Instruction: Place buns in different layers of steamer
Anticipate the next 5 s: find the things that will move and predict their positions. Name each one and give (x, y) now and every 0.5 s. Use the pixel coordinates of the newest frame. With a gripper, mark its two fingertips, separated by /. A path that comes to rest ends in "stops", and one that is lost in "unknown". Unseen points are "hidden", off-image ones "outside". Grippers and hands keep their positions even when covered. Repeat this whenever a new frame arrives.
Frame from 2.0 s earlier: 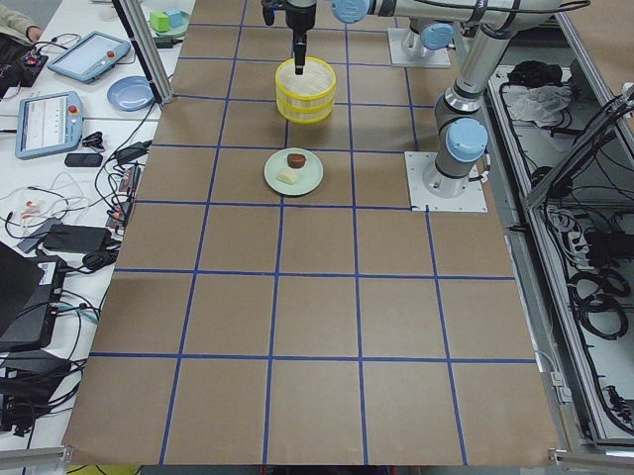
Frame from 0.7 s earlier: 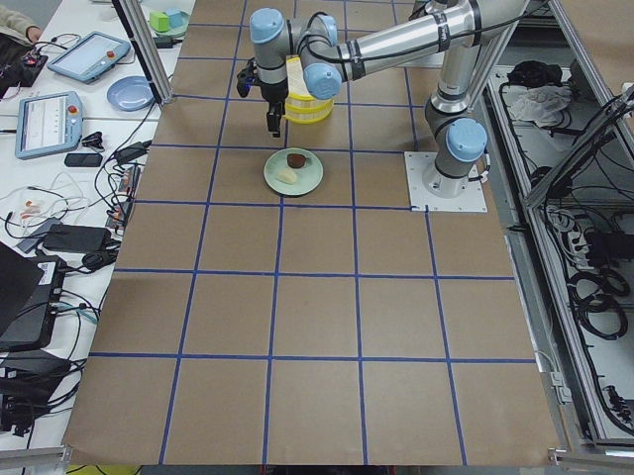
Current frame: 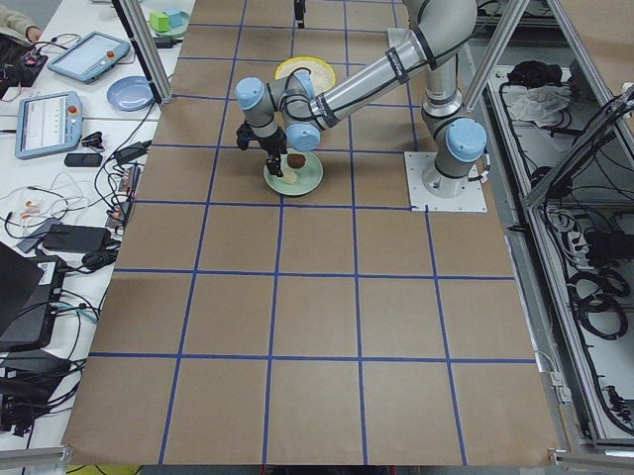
white bun: (287, 176) (286, 176) (284, 176) (282, 175) (286, 155) (293, 122) (300, 89) (312, 87) (318, 91) stops
yellow steamer layer: (305, 81) (305, 77) (305, 70) (304, 64) hidden hidden hidden hidden hidden hidden (314, 1)
robot's left gripper: (282, 176)/(286, 155) (285, 185)/(288, 164) (289, 186)/(291, 167) (285, 180)/(286, 176) (273, 164)/(274, 161) (277, 116)/(277, 114) (298, 87)/(299, 85) (316, 88)/(316, 87) (319, 95)/(318, 81) (316, 95)/(315, 79) (293, 111)/(297, 94)
robot's right gripper: (302, 29)/(304, 15) (307, 66)/(307, 52) (308, 66)/(308, 60) (306, 56)/(306, 55) (306, 22)/(306, 21) outside outside outside outside outside outside

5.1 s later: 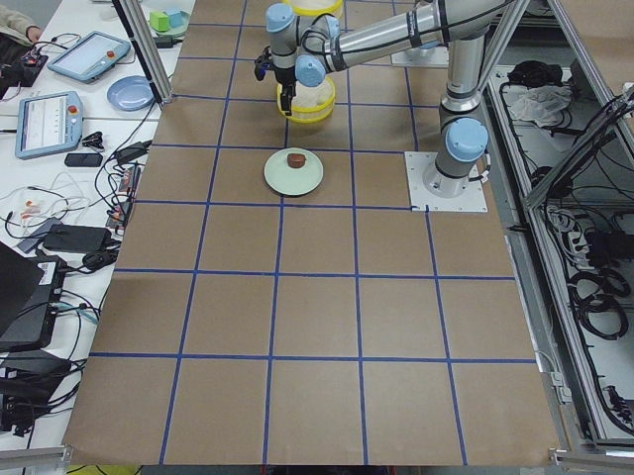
brown bun: (296, 160) (296, 160) (296, 160) (296, 160) (296, 160) (296, 160) (295, 159) (289, 145) (291, 118) (297, 85) (302, 66)
yellow steamer layer: (314, 1) (312, 43) (310, 73) (308, 74) (305, 75) stops
robot's left gripper: (289, 118)/(293, 100) (292, 149)/(297, 130) (297, 162)/(301, 143) (296, 167)/(299, 148) (294, 171)/(297, 153) (297, 168)/(299, 159) (296, 163)/(297, 161) (289, 152)/(289, 150) (287, 119)/(287, 117) (298, 79)/(298, 77) (304, 68)/(304, 66)
robot's right gripper: outside (304, 33)/(304, 32) (308, 58)/(308, 57) (304, 61)/(304, 59) (302, 59)/(302, 58) (303, 60)/(303, 58) (304, 61)/(304, 60) (300, 61)/(299, 49) (298, 22)/(298, 7) outside outside

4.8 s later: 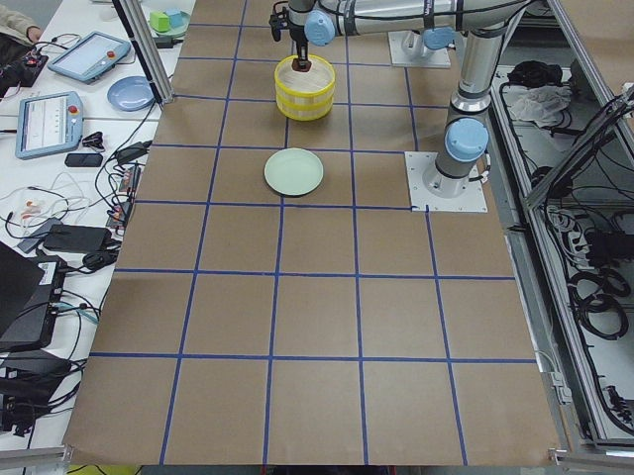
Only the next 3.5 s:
robot's left gripper: (302, 70)/(302, 68) (306, 69)/(305, 66) (307, 74)/(305, 62) (305, 74)/(303, 57) (287, 80)/(287, 61) (289, 78)/(289, 58) (294, 68)/(295, 49) (294, 70)/(294, 51)

